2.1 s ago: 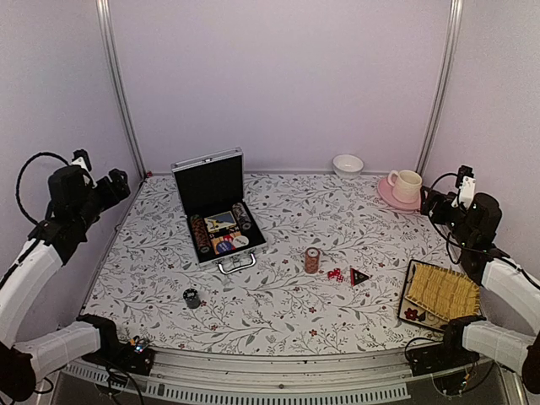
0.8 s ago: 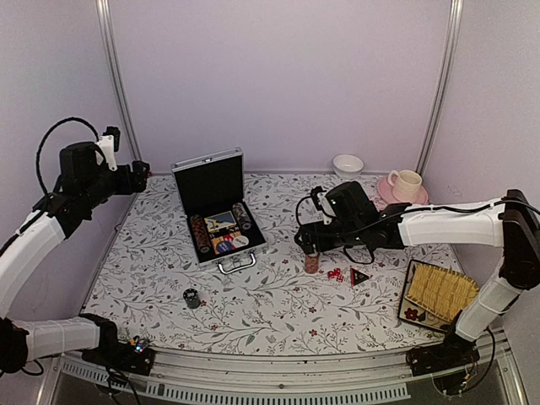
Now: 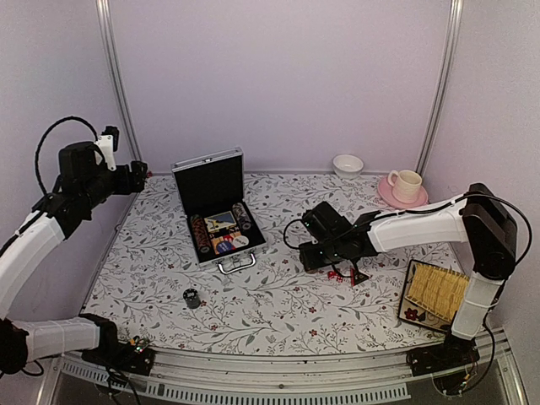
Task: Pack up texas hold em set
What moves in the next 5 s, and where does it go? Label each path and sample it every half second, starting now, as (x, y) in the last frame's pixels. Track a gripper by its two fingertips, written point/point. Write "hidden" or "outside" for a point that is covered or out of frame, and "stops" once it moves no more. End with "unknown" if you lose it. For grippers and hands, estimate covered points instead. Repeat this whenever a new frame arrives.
red poker chip stack: hidden hidden (304, 244) (280, 225) (275, 230) (274, 232) (273, 232) (273, 229) (265, 227) (230, 203) (165, 148)
robot's left gripper: (115, 167)/(146, 167) (118, 168)/(148, 169) (179, 179)/(204, 187) (252, 224)/(265, 235) (264, 220)/(275, 231) (266, 224)/(277, 235) (269, 226)/(277, 235) (271, 225)/(279, 232) (272, 225)/(278, 230) (232, 218)/(240, 220) (160, 151)/(170, 149)
robot's right gripper: (301, 258)/(318, 254) (303, 257)/(315, 254) (304, 232)/(314, 230) (278, 215)/(282, 215) (271, 222)/(272, 222) (270, 223)/(271, 223) (269, 225)/(271, 224) (268, 220)/(269, 220) (267, 217)/(269, 217) (272, 187)/(283, 187) (257, 210)/(269, 210)

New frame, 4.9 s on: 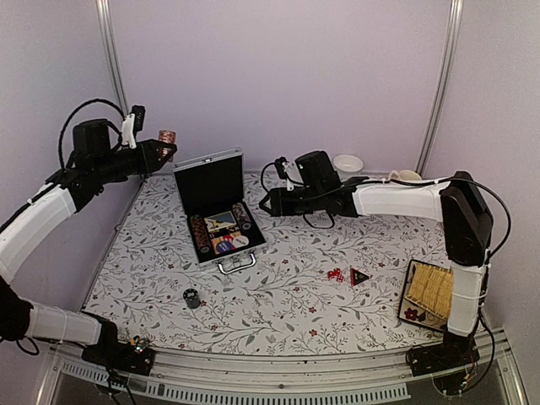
red poker chip stack: (166, 146) (154, 163) stops
aluminum poker case: (219, 215) (219, 215) (219, 215) (219, 215) (220, 215) (228, 221) (241, 229) (241, 230) (241, 230) (239, 230) (233, 230)
white dealer button: (240, 241) (240, 241) (240, 241) (240, 241) (241, 241) (248, 250) (257, 262) (257, 262) (257, 262) (254, 263) (244, 265)
robot's left gripper: (167, 150)/(176, 149) (152, 166)/(162, 166) stops
robot's right gripper: (260, 206)/(273, 206) (252, 225)/(261, 225) (253, 227)/(260, 226) (257, 229)/(264, 228) (258, 228)/(259, 228) (265, 236)/(265, 236) (281, 251)/(281, 251) (276, 251)/(288, 253) (272, 251)/(286, 253) (269, 258)/(282, 260) (258, 263)/(271, 264)

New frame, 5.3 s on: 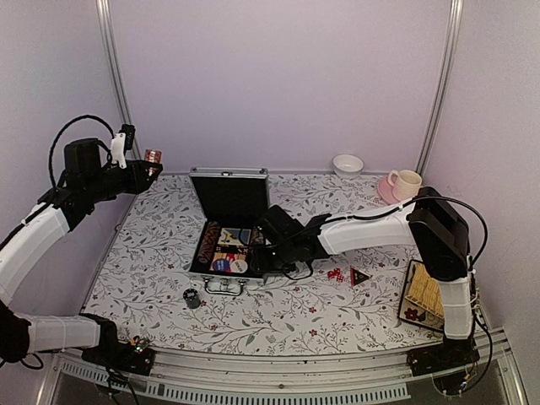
red poker chip stack: (152, 164) (164, 187) (185, 213) (213, 237) (242, 262) (247, 267) (247, 266) (249, 264) stops
robot's left gripper: (150, 167)/(160, 167) (157, 180)/(167, 180) (199, 250)/(210, 248) (234, 269)/(247, 266) (248, 269)/(261, 267) (244, 270)/(258, 269) (245, 267)/(258, 266) (247, 264)/(260, 263) stops
robot's right gripper: (251, 267)/(265, 268) (262, 246)/(281, 246) (336, 226)/(355, 231) (352, 224)/(370, 231) (352, 230)/(370, 236) (351, 231)/(369, 238) (350, 233)/(367, 240) (349, 236)/(366, 243) stops

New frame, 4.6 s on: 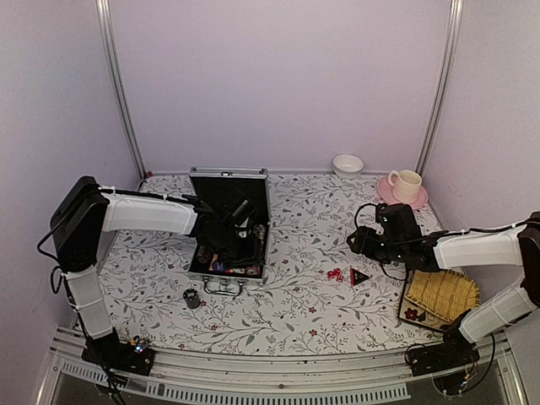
robot's left gripper: (245, 265)/(264, 262) (247, 263)/(260, 261) (250, 261)/(258, 260) (252, 258)/(262, 256) (236, 249)/(249, 246) (234, 260)/(245, 258) (235, 265)/(244, 264) (239, 263)/(240, 263) (233, 256)/(234, 256) (230, 258)/(231, 258) (232, 259)/(236, 258)

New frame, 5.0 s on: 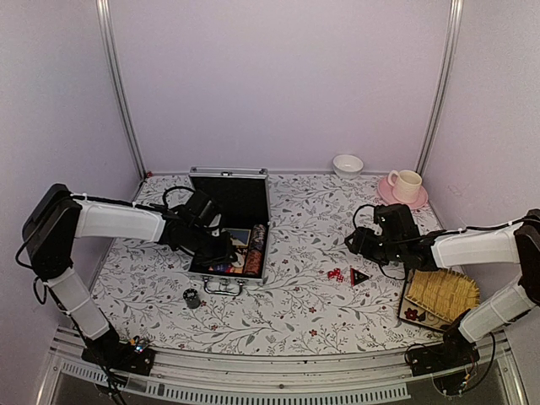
black poker chip stack: (192, 299) (192, 299) (192, 299) (192, 299) (196, 299) (198, 300) (211, 287) (243, 257) (281, 250) stops
robot's left gripper: (231, 260)/(236, 258) (224, 261)/(237, 258) (203, 240)/(229, 236) (178, 291)/(211, 289) (185, 296)/(207, 296) (188, 297)/(208, 297) (195, 297)/(208, 297) (242, 250)/(253, 254) (276, 240)/(285, 251) (277, 242)/(286, 254) (276, 244)/(285, 256)
robot's right gripper: (346, 240)/(363, 248) (347, 239)/(363, 247) (353, 223)/(370, 230) (355, 219)/(374, 225) (347, 223)/(364, 229) (343, 228)/(360, 233) (342, 229)/(359, 234) (320, 218)/(334, 224) (284, 239)/(294, 245) (269, 243)/(278, 249) (268, 250)/(275, 252)

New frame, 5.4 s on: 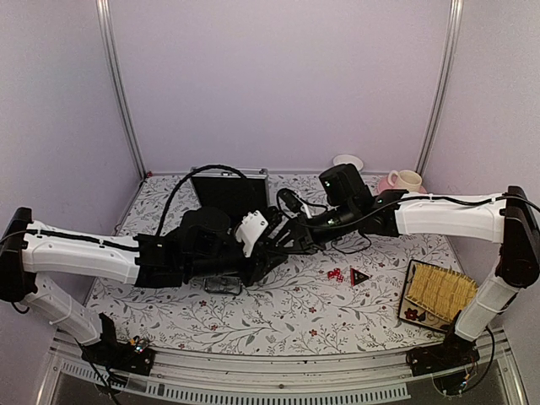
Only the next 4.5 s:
red poker chip stack: hidden (252, 263) (252, 263) (253, 263) (280, 247) (303, 227) (309, 218) (310, 218) hidden hidden
black poker chip stack: (275, 251) (299, 241) (303, 240) (304, 240) (311, 238) (322, 236) (328, 236) (306, 244) (291, 243) (289, 244)
aluminum poker case: (229, 230) (229, 230) (229, 230) (231, 230) (250, 223) (268, 214) (272, 210) stops
white dealer button: hidden (237, 262) (237, 262) (238, 262) (267, 251) (294, 235) (301, 226) (302, 225) hidden hidden
robot's left gripper: (275, 243)/(286, 257) (216, 232)/(243, 242) (178, 262)/(204, 254) (190, 272)/(214, 263) (225, 272)/(250, 270) (265, 267)/(288, 267) (278, 257)/(300, 260) (213, 229)/(238, 229) (155, 169)/(185, 167) (141, 178)/(173, 181)
robot's right gripper: (269, 250)/(275, 252) (293, 238)/(300, 241) (297, 237)/(305, 238) (298, 235)/(306, 237) (303, 236)/(311, 237) (315, 233)/(324, 235) (322, 230)/(331, 233) (299, 238)/(309, 243) (287, 236)/(297, 242) (288, 237)/(299, 243)

